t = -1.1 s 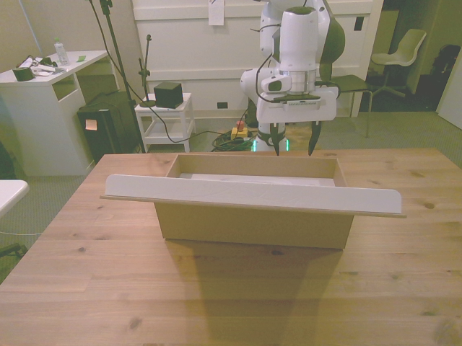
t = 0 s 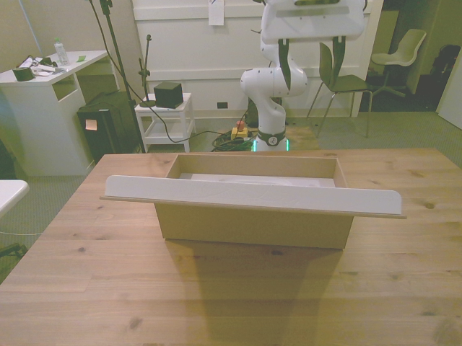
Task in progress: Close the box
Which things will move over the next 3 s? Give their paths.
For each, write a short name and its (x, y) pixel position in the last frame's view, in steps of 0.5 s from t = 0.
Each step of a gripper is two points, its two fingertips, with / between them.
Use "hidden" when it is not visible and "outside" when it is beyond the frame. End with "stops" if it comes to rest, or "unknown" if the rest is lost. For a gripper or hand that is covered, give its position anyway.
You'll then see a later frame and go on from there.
cardboard box lid: (253, 197) (253, 197) (253, 197) (253, 197) (253, 197) (254, 180) (257, 156)
gripper: (292, 88)/(333, 86) (277, 71)/(332, 69) (248, 89)/(313, 88) (235, 177)/(302, 181) (222, 224)/(288, 230) (223, 220)/(284, 224) (252, 151)/(300, 147)

